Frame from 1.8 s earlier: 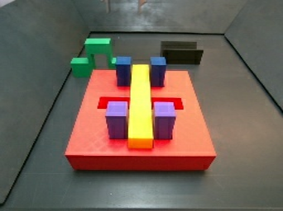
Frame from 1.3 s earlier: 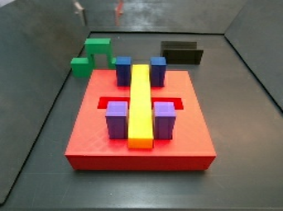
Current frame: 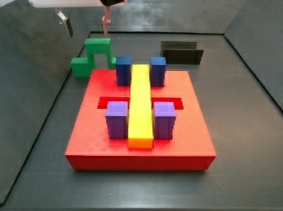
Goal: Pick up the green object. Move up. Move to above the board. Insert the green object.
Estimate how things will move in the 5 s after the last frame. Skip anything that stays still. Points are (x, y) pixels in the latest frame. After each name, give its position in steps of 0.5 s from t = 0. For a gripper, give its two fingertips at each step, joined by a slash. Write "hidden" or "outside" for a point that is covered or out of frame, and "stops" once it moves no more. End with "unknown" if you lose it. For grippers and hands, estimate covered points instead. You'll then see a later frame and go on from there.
green arch-shaped block: (100, 59) (100, 59) (100, 59) (99, 59) (99, 59) (98, 59) (97, 59) (96, 59) (95, 59) stops
gripper: (104, 34)/(71, 35) (106, 35)/(73, 37) (111, 34)/(77, 36) (111, 35)/(78, 36) (109, 37)/(77, 38) (109, 42)/(77, 42) (108, 47)/(77, 47) (107, 50)/(76, 50) (99, 50)/(85, 50) (99, 50)/(85, 50) (100, 48)/(86, 48)

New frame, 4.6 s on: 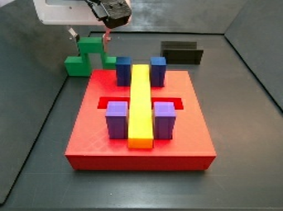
green arch-shaped block: (94, 58) (94, 57) (92, 47) (86, 16) hidden hidden (134, 0) (138, 13) (150, 31) (156, 48) (150, 55)
gripper: (99, 50)/(85, 50) (100, 48)/(86, 48) (99, 39)/(84, 39) outside outside outside outside outside (165, 10)/(136, 12) (169, 33)/(143, 35) (161, 39)/(136, 41)

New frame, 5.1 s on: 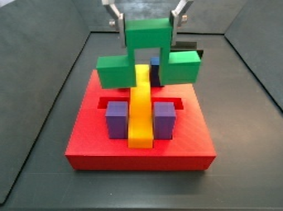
green arch-shaped block: (149, 56) (143, 63) (141, 67) (140, 69) (141, 70) (140, 76) (142, 75) (143, 76) (141, 81) (141, 87) (141, 93)
gripper: (160, 41)/(135, 42) (154, 50)/(130, 51) (151, 56)/(127, 57) (150, 57)/(127, 58) (151, 58)/(128, 58) (151, 64)/(128, 65) (152, 64)/(130, 65) (154, 65)/(132, 66) (152, 71)/(130, 71) (152, 77)/(130, 77) (151, 86)/(130, 86)

